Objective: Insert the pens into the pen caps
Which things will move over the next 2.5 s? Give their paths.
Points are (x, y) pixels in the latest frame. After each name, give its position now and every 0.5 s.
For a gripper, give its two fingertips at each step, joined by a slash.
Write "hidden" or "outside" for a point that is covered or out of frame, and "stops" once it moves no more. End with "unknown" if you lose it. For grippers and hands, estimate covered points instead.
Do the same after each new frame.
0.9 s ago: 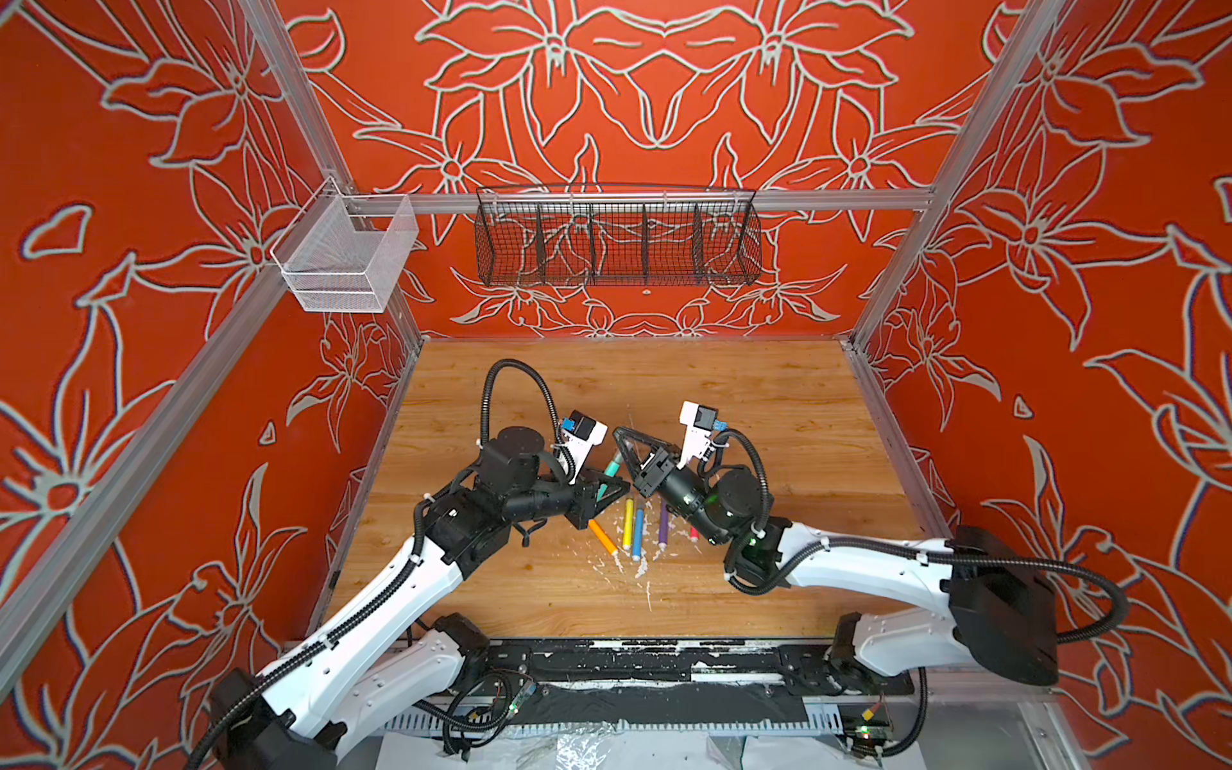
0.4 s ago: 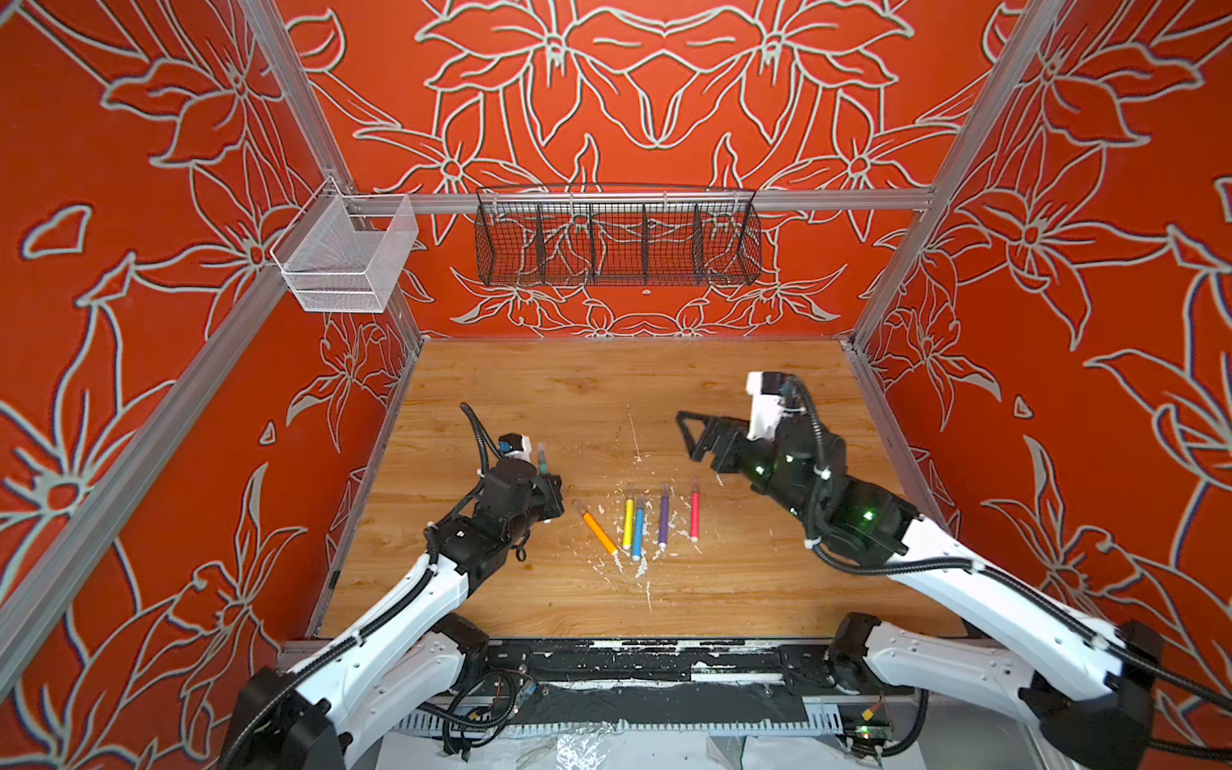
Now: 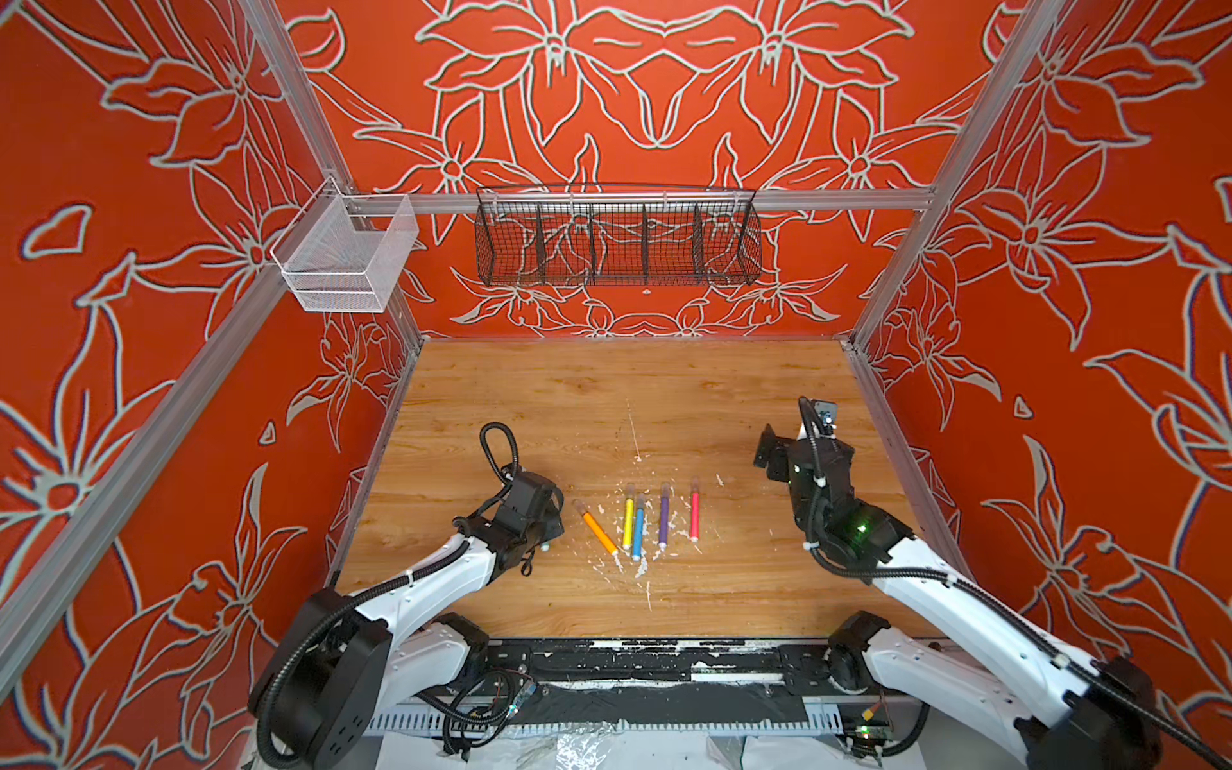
left gripper: (556, 514)/(547, 512) (566, 514)/(556, 514) (574, 489)/(558, 489) (545, 449)/(517, 447) (523, 467)/(481, 466) (518, 454)/(470, 458)
right gripper: (757, 460)/(768, 425) (774, 452)/(847, 456) (791, 450)/(853, 458) (783, 449)/(841, 454) stops

